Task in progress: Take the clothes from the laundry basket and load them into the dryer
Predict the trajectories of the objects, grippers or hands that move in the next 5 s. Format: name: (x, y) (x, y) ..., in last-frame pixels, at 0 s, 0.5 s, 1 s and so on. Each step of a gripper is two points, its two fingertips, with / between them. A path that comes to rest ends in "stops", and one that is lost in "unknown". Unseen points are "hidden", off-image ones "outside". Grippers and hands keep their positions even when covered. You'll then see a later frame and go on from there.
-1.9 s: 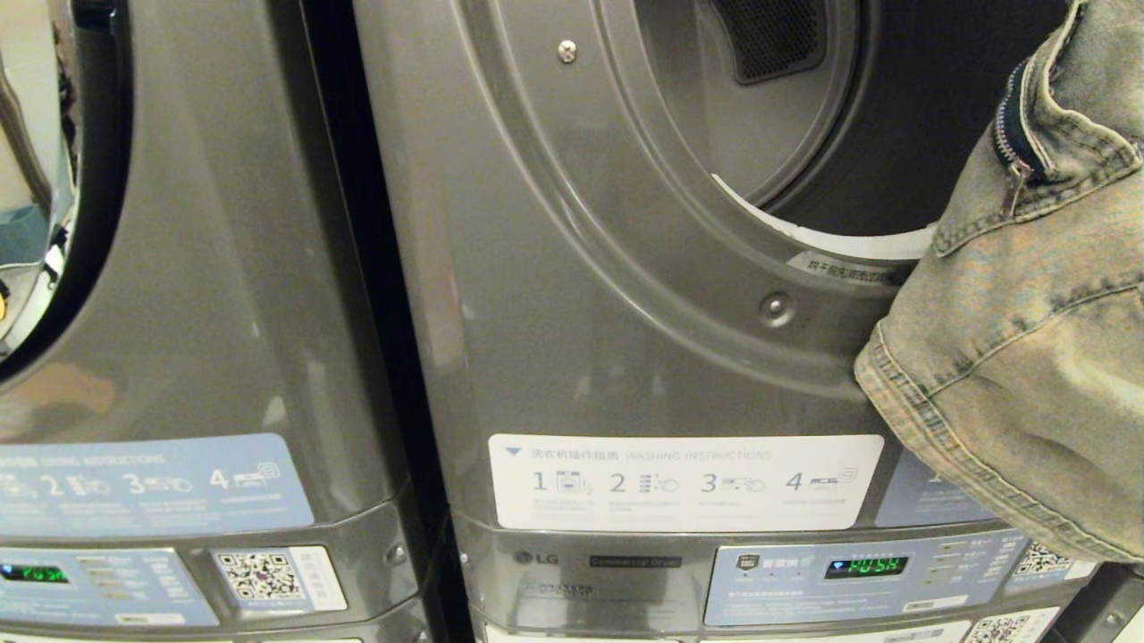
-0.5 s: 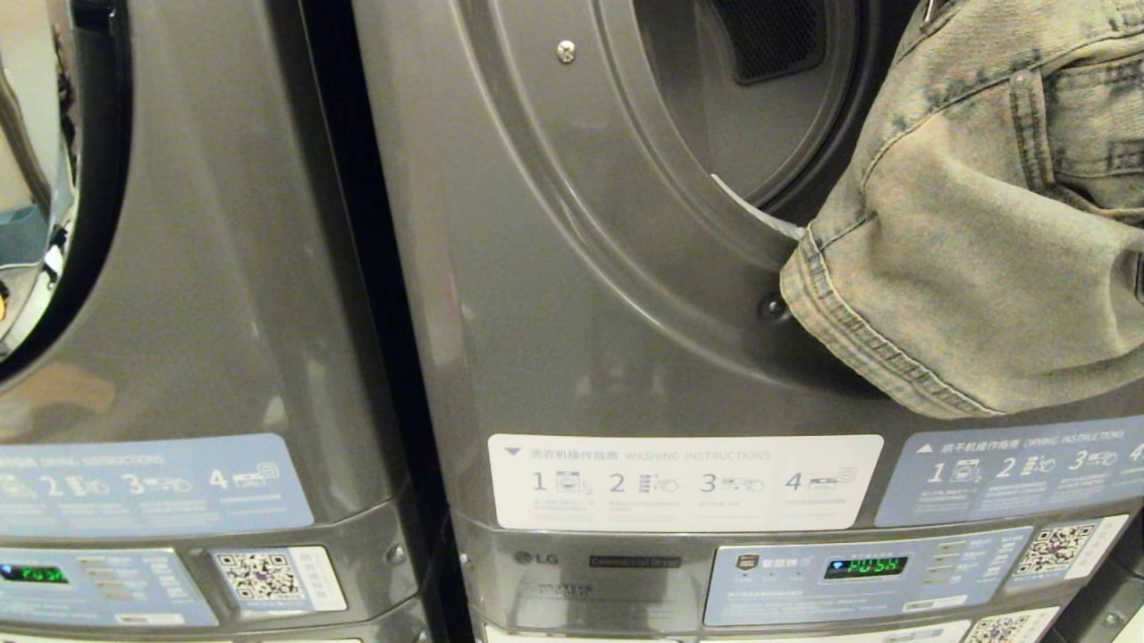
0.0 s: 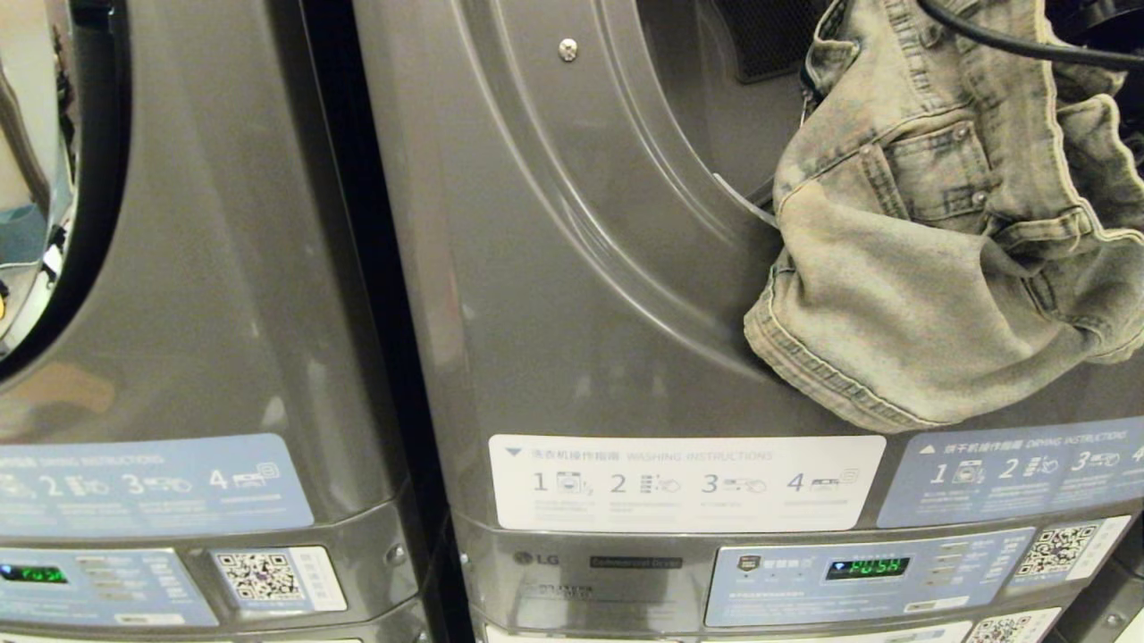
faded denim shorts: (956, 205) (946, 210) (910, 207) (868, 202) (850, 206) (845, 213) (839, 222) (836, 237) (833, 252) (828, 272) (827, 280)
right gripper: (929, 45)/(951, 45) (907, 67)/(927, 67) (874, 71)/(893, 71) (838, 71)/(856, 71) (819, 79)/(837, 79) (809, 89)/(827, 89) (798, 103)/(815, 103) (786, 126)/(804, 128) (774, 149)/(792, 152) (759, 158)/(790, 172) (746, 141)/(801, 193)

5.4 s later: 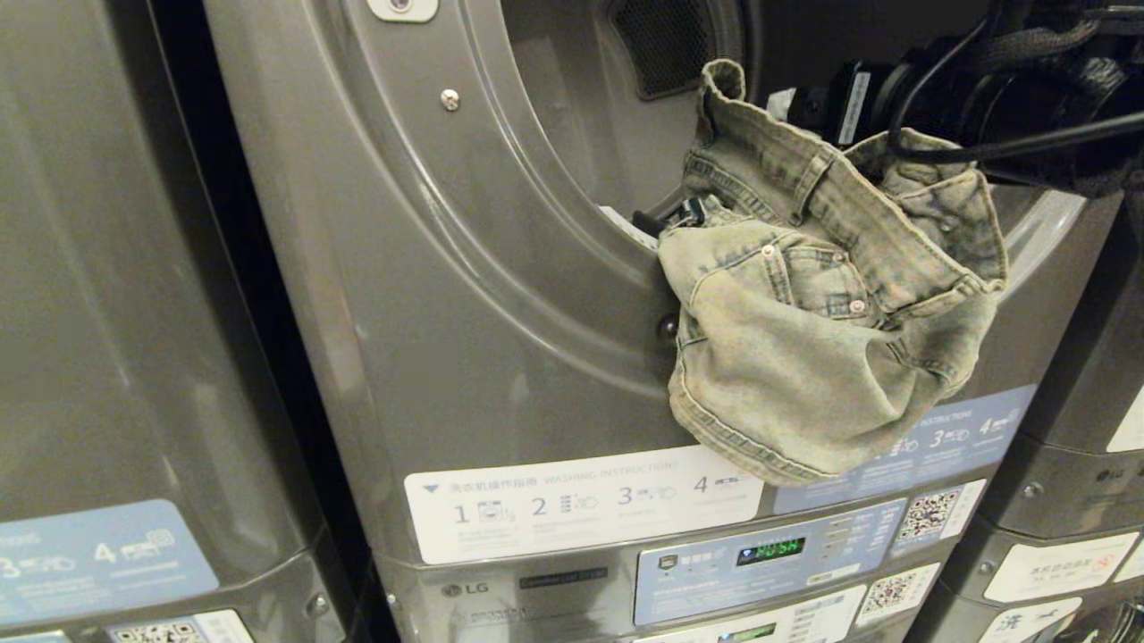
faded denim shorts: (828, 282) (828, 282) (828, 282) (820, 284) (799, 289) (782, 296) (801, 271) (831, 222) (804, 213) (776, 205) (760, 200)
right gripper: (737, 118)/(813, 211) (810, 38)/(905, 130) (876, 134)/(997, 161) (862, 232)/(985, 218) (767, 299)/(872, 279) (758, 302)/(823, 288) (827, 225)/(847, 219) (892, 98)/(915, 85) (829, 122)/(852, 117) (767, 146)/(789, 149) (729, 120)/(783, 174)

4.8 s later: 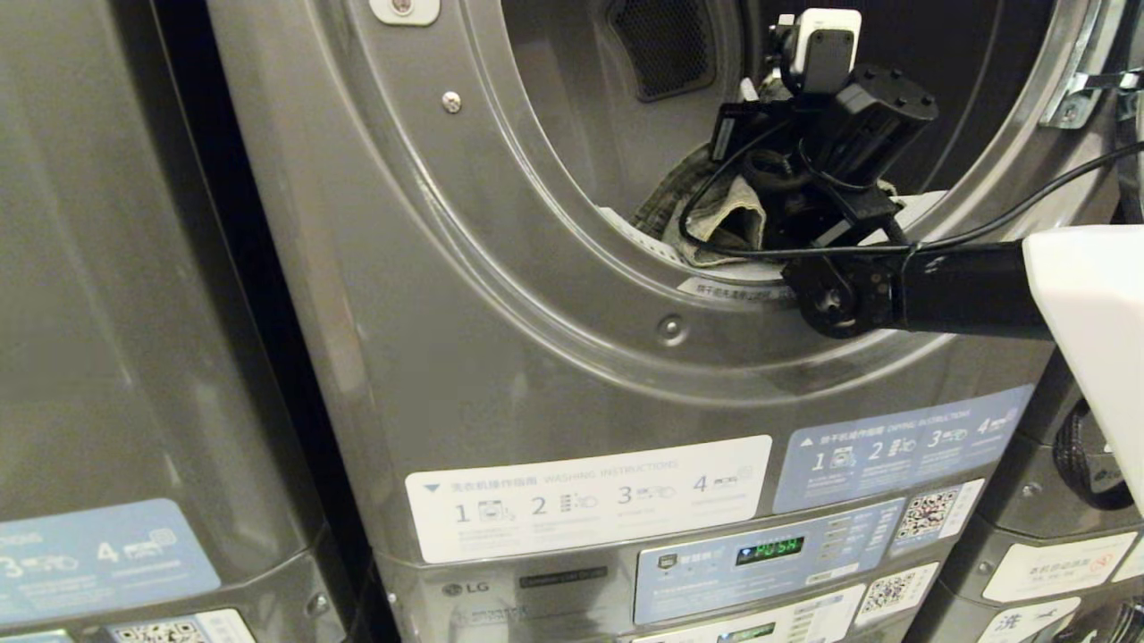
faded denim shorts: (760, 200) (758, 200) (752, 204) (744, 219) (744, 220) (744, 220) (744, 220) (744, 220) (744, 220) (735, 215) (723, 209)
right gripper: (729, 161)/(751, 168) (732, 75)/(805, 170) (740, 42)/(812, 156) (755, 66)/(825, 170) (887, 232)/(955, 288) outside outside outside outside outside outside

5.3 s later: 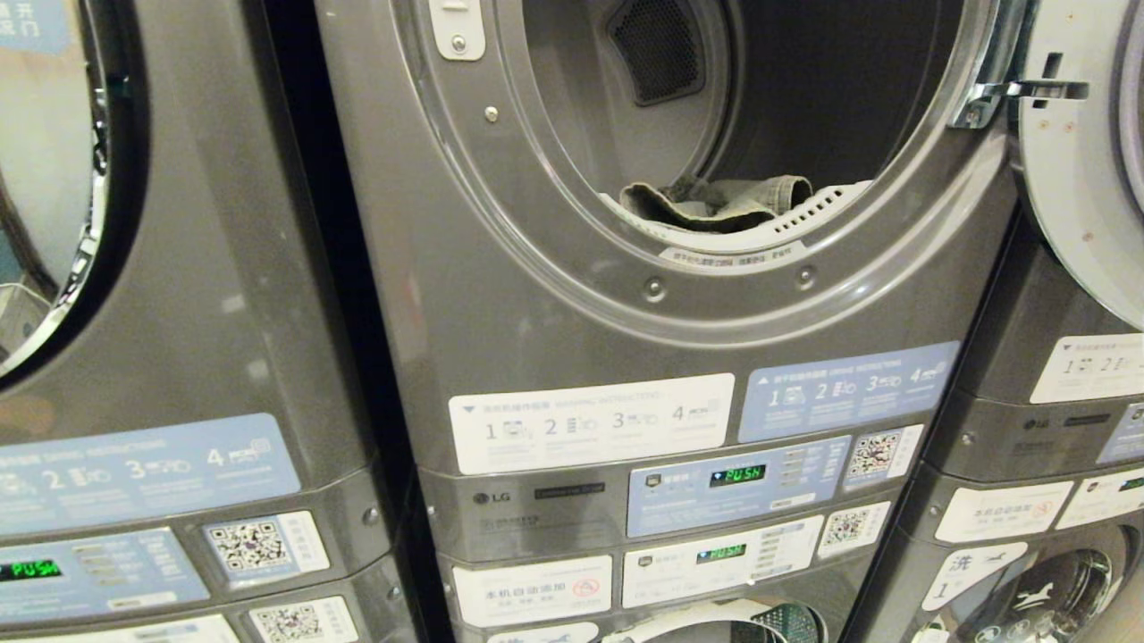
faded denim shorts: (717, 205) (701, 198) (688, 193) (645, 192) (599, 191) (536, 193) (481, 193) stops
round glass dryer door: (1117, 116) (1088, 108) (1069, 104) (1042, 101) (1012, 98) (959, 93) (912, 89) stops

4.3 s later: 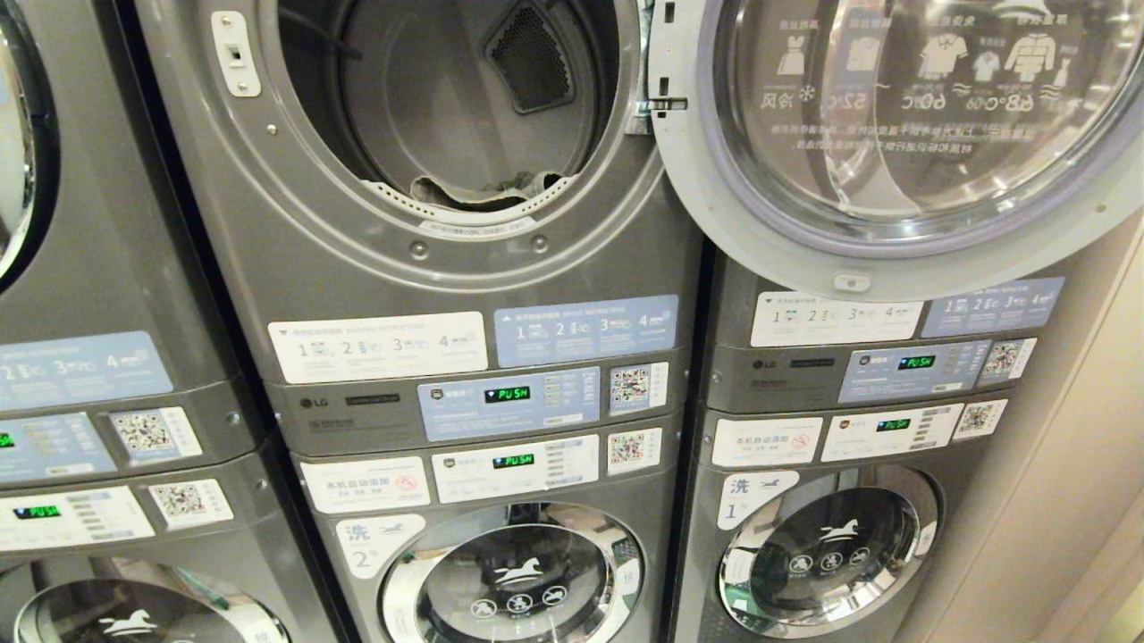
right gripper: outside outside outside outside outside outside (1117, 230)/(1133, 238) (1093, 238)/(1108, 236) outside outside outside

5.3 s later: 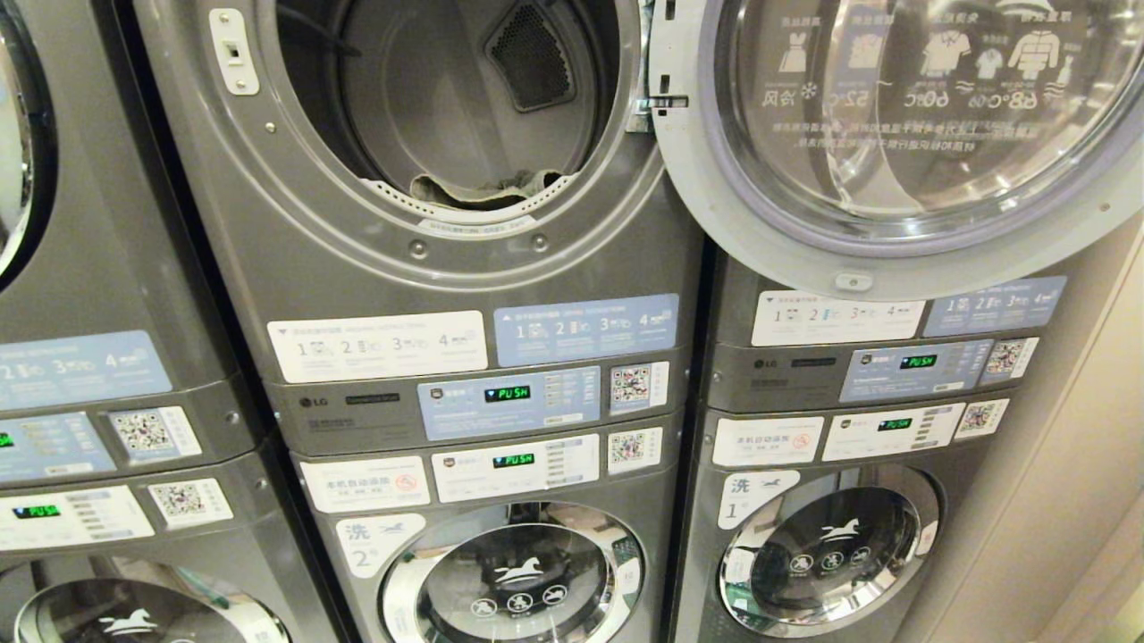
round glass dryer door: (915, 86) (915, 86) (915, 86) (915, 86) (915, 86) (915, 86) (915, 87) (920, 90) (904, 107) (846, 123) (426, 100)
right gripper: outside outside outside outside outside outside (1090, 179)/(1105, 186) (1073, 196)/(1087, 203) (1049, 258)/(1063, 256) (1030, 330)/(1043, 318) (1087, 392)/(1100, 380)

